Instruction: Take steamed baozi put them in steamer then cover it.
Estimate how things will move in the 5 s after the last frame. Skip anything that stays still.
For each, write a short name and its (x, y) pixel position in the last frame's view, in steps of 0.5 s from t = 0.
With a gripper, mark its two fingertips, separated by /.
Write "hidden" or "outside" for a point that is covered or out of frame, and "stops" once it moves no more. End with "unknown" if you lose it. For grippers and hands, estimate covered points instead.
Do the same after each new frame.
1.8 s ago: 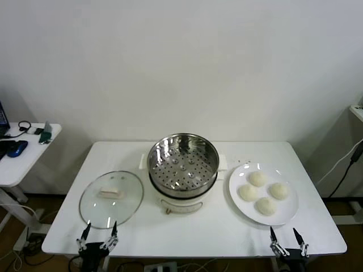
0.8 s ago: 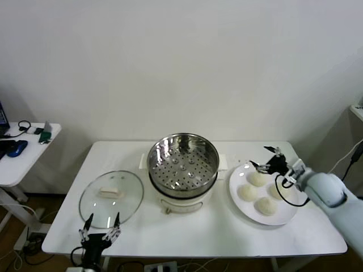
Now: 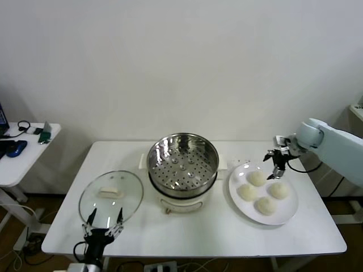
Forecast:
white baozi: (258, 178) (258, 178) (257, 178) (254, 176) (228, 151) (204, 135) (186, 148) (182, 152) stops
robot's right gripper: (264, 162)/(267, 180) (258, 167)/(261, 184) (260, 171)/(262, 186) (257, 166)/(261, 179) (237, 124)/(244, 138) (193, 132)/(207, 143) (180, 146)/(194, 153) (175, 147)/(192, 154) (192, 129)/(209, 142) (253, 152)/(263, 172) (257, 178)/(261, 197)

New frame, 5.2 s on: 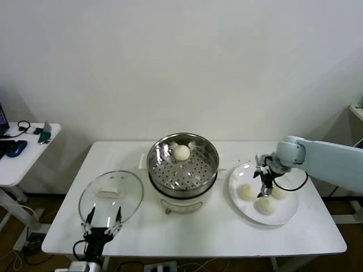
white baozi: (248, 192) (247, 192) (245, 182) (233, 147) (187, 139) (172, 157) (167, 166) stops
robot's right gripper: (255, 180)/(258, 199) (248, 184)/(250, 201) (248, 176)/(250, 191) (230, 130)/(233, 147) (179, 136)/(182, 153) (166, 153)/(169, 169) (166, 156)/(169, 174) (192, 136)/(198, 155) (264, 167)/(272, 188) (272, 190)/(279, 211) (266, 197)/(270, 217)

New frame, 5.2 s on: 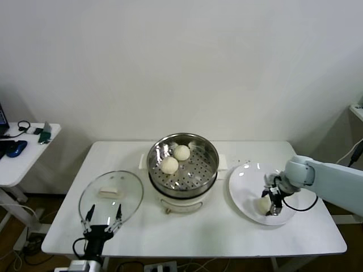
white baozi: (266, 206) (260, 186) (234, 160) (201, 161) (191, 171) (181, 179) stops
robot's right gripper: (264, 199)/(268, 217) (260, 185)/(265, 201) (222, 143)/(236, 158) (185, 169)/(204, 176) (175, 182)/(194, 185) (172, 175)/(194, 180) (224, 142)/(243, 158) (277, 160)/(288, 180) (283, 178)/(291, 197) (278, 182)/(284, 201) (277, 184)/(281, 198)

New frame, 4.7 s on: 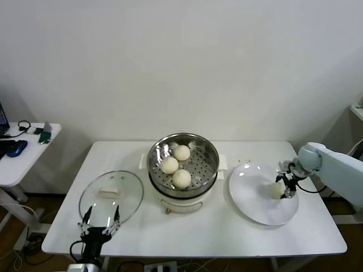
white baozi: (279, 190) (276, 181) (234, 155) (206, 149) (199, 163) (198, 167) stops
robot's left gripper: (92, 208)/(117, 207) (91, 206)/(117, 205) (92, 203)/(117, 203) (91, 200)/(117, 200) (89, 201)/(115, 200) (88, 201)/(114, 200) (89, 199)/(115, 198) (93, 194)/(119, 195) (96, 193)/(121, 196) (92, 192)/(118, 199) (90, 191)/(105, 202)
robot's right gripper: (277, 183)/(282, 200) (274, 176)/(278, 190) (235, 134)/(240, 150) (203, 145)/(209, 161) (198, 159)/(204, 175) (195, 157)/(203, 176) (193, 123)/(194, 143) (233, 97)/(220, 114) (277, 124)/(256, 132) (287, 187)/(266, 189) (292, 212)/(269, 211)

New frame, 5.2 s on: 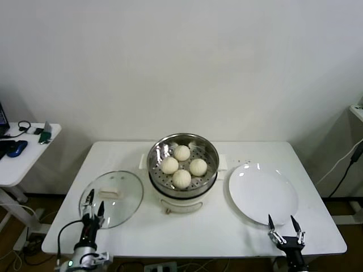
round glass lid: (111, 199) (111, 199) (111, 199) (111, 199) (108, 197) (98, 189) (94, 168) (136, 162) (176, 154) (183, 157) (185, 159)
robot's left gripper: (92, 191)/(103, 203) (102, 186)/(107, 198) (105, 180)/(109, 192) (107, 183)/(109, 191) (108, 185)/(108, 186) (96, 177)/(96, 179) (79, 152)/(80, 153) (123, 146)/(124, 148) (164, 138)/(164, 139) (182, 140)/(182, 141) (182, 142)/(182, 143)
robot's right gripper: (293, 217)/(270, 215) (296, 223)/(273, 220) (297, 224)/(273, 221) (296, 223)/(273, 220) (295, 224)/(271, 221) (297, 221)/(273, 218) (295, 217)/(271, 215) (288, 212)/(265, 212) (292, 214)/(268, 213) stops

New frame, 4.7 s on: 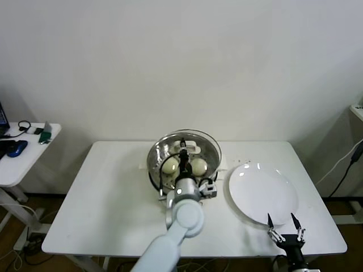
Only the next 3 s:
robot's left gripper: (182, 140)/(182, 141) (181, 143)/(181, 144) (180, 145)/(180, 146) (180, 144)/(181, 149) (168, 140)/(172, 155) (124, 146)/(142, 160) (112, 168)/(136, 175)
robot's right gripper: (293, 215)/(269, 214) (294, 215)/(270, 214) (293, 215)/(269, 214) (292, 215)/(269, 215) (292, 214)/(268, 213) (292, 208)/(268, 207) (290, 207)/(267, 206)

